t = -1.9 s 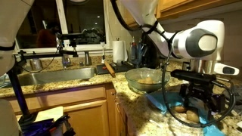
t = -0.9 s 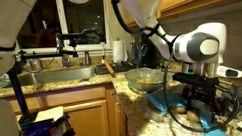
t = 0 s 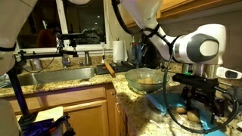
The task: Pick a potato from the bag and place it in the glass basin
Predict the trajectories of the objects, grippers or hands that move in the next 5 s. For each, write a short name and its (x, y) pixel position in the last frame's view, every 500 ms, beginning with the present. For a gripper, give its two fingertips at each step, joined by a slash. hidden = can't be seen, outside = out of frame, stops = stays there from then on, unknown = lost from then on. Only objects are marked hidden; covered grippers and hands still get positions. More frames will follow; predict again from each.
small round potato: (194, 116) (194, 116) (194, 116) (194, 116) (194, 116) (194, 116) (194, 116) (194, 116) (192, 117) (189, 117) (187, 118)
gripper: (212, 123)/(189, 110) (212, 123)/(189, 110) (210, 124)/(188, 110) (210, 125)/(188, 110) (207, 123)/(189, 110) (207, 123)/(188, 110) (202, 120)/(190, 112) (202, 120)/(190, 112) (199, 121)/(187, 113) (197, 122)/(185, 114) (194, 124)/(182, 115)

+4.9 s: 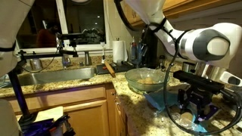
gripper: (194, 124)/(182, 115) (191, 124)/(179, 115) (192, 124)/(180, 116) (193, 123)/(180, 114) (201, 122)/(179, 108) (195, 120)/(174, 107) (191, 117)/(171, 105) (189, 114)/(169, 103) (186, 112)/(167, 101) (186, 111)/(167, 100) (183, 109)/(164, 98)

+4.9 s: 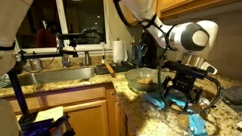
small round potato: (184, 120) (184, 120) (184, 120) (185, 120) (186, 120) (187, 120) (186, 120) (186, 120) (186, 120) (187, 120) (186, 115)
large oblong potato: (178, 108) (178, 108) (179, 108) (181, 109) (183, 109) stops
gripper: (184, 109)/(165, 98) (182, 110)/(164, 99) (184, 113)/(165, 101) (187, 114)/(167, 102) (191, 116)/(170, 104) (194, 120)/(172, 108) (195, 126)/(172, 112) (195, 127)/(172, 113) (195, 127)/(174, 113) (192, 125)/(178, 117) (195, 118)/(181, 111)

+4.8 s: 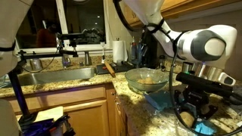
small round potato: (187, 119) (184, 108) (182, 97) (178, 87) (171, 83) (165, 79) (160, 78) (155, 77) (148, 76) (144, 78) (143, 80)
gripper: (192, 124)/(179, 116) (199, 105)/(184, 99) (192, 93)/(178, 89) (185, 89)/(172, 85) (176, 85)/(165, 82) (171, 82)/(161, 81) (167, 75)/(157, 75) (161, 74)/(152, 74) (153, 74)/(144, 74) (148, 77)/(140, 75) (147, 78)/(139, 76)

